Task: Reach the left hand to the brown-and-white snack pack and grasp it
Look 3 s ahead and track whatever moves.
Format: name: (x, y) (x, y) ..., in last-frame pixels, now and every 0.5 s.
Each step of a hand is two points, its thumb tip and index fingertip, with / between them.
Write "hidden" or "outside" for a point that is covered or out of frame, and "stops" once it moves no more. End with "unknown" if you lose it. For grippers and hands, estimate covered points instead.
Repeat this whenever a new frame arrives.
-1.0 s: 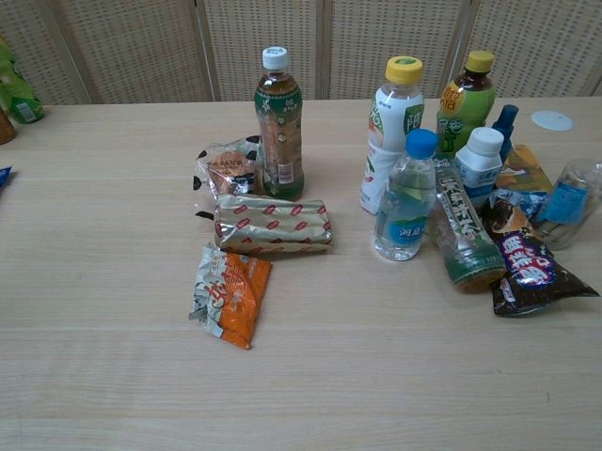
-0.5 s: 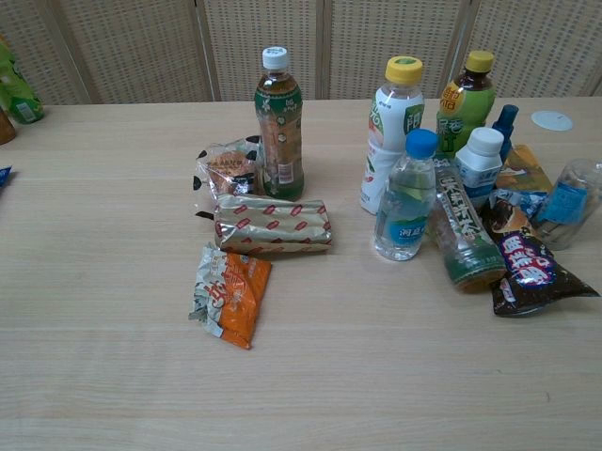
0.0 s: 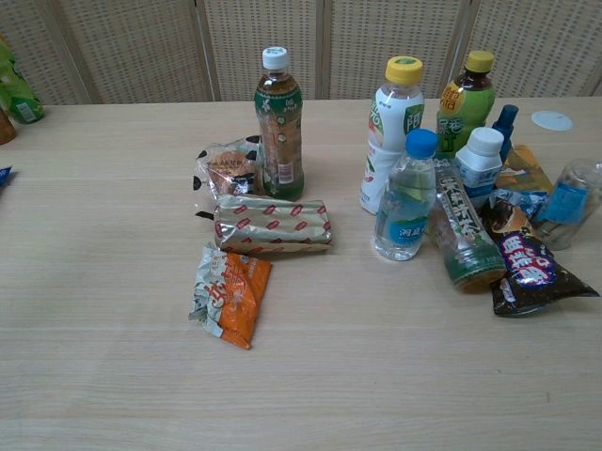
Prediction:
gold foil snack pack with red marks: (273, 225) (273, 225) (273, 225) (273, 225) (272, 228) (265, 212) (250, 48)
orange and white snack packet: (230, 295) (230, 295) (230, 295) (230, 295) (229, 296) (233, 311) (233, 311)
five-fingered robot hand: outside (58, 236)/(136, 134) (172, 233)/(239, 149) (239, 249)/(297, 179) (264, 258)/(307, 205) (273, 226)/(298, 189) (261, 62)/(282, 16)

